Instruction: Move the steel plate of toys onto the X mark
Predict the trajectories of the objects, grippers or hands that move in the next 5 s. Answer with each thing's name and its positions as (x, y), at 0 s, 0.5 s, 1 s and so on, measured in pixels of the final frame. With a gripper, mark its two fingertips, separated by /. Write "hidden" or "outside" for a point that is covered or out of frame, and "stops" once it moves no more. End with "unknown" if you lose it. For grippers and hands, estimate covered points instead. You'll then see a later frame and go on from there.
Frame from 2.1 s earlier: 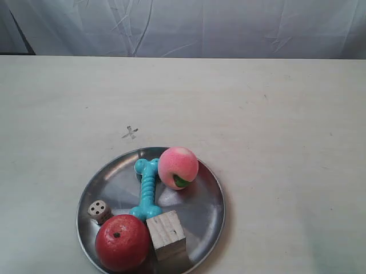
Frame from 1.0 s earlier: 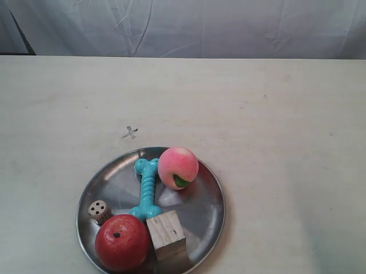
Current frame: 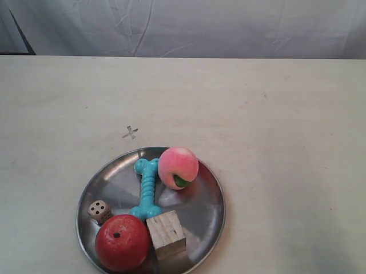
robot's left gripper: outside (24, 124)/(25, 124) (68, 168)/(89, 161) (79, 173)/(100, 171) (77, 169)/(97, 170) (91, 170)/(111, 174) (93, 175)/(112, 178) (97, 178)/(117, 180) (98, 178)/(117, 179) (101, 180)/(119, 182) (107, 182)/(110, 183)
robot's right gripper: outside (258, 128)/(270, 131) (221, 206)/(248, 216) (213, 228)/(240, 242) (198, 240)/(226, 258) (194, 237)/(222, 254) (199, 231)/(227, 248) (198, 230)/(225, 249) (194, 236)/(220, 254) (195, 237)/(209, 246) (194, 239)/(204, 246)

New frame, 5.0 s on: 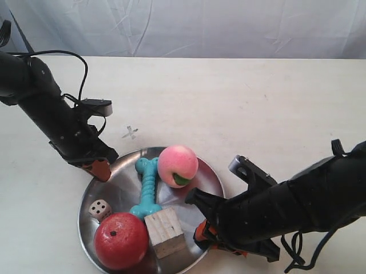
round steel plate: (152, 212) (147, 216) (139, 217) (133, 197) (131, 159) (131, 137) (133, 141) (132, 141) (123, 143) stops
red toy apple: (121, 241) (117, 247) (110, 252) (100, 227) (98, 186) (102, 161) (108, 161) (105, 162) (93, 158) stops
pink toy peach: (178, 166) (174, 168) (164, 171) (154, 154) (148, 129) (150, 119) (158, 124) (156, 124) (152, 127) stops
teal toy bone: (148, 189) (143, 193) (136, 196) (129, 175) (125, 139) (125, 120) (129, 125) (127, 125) (117, 126) stops
wooden cube: (166, 233) (162, 238) (155, 241) (145, 216) (138, 177) (138, 154) (143, 155) (141, 155) (130, 154) stops
small wooden die: (100, 211) (95, 217) (87, 222) (80, 199) (82, 162) (87, 143) (90, 149) (89, 150) (78, 146) stops
robot's left gripper: (107, 182)/(110, 183) (104, 185)/(107, 186) (87, 194)/(90, 195) (85, 168)/(89, 170) (79, 120)/(83, 123) (92, 114)/(96, 117) (90, 119)/(93, 121) (91, 123)/(106, 128) (86, 117)/(102, 122) (66, 93)/(75, 95) (18, 19)/(18, 19)
robot's right gripper: (194, 239)/(204, 246) (192, 242)/(202, 249) (187, 247)/(197, 253) (181, 223)/(185, 227) (163, 176)/(166, 178) (172, 152)/(175, 155) (172, 157)/(176, 160) (167, 153)/(180, 163) (169, 155)/(182, 164) (217, 147)/(228, 151) (278, 125)/(278, 125)

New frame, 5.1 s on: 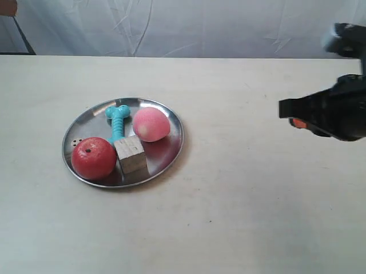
robot's left gripper: (8, 4)/(9, 4) outside outside outside outside outside outside outside outside outside outside
robot's right gripper: (295, 118)/(295, 118) (353, 101)/(353, 101) outside outside outside stops

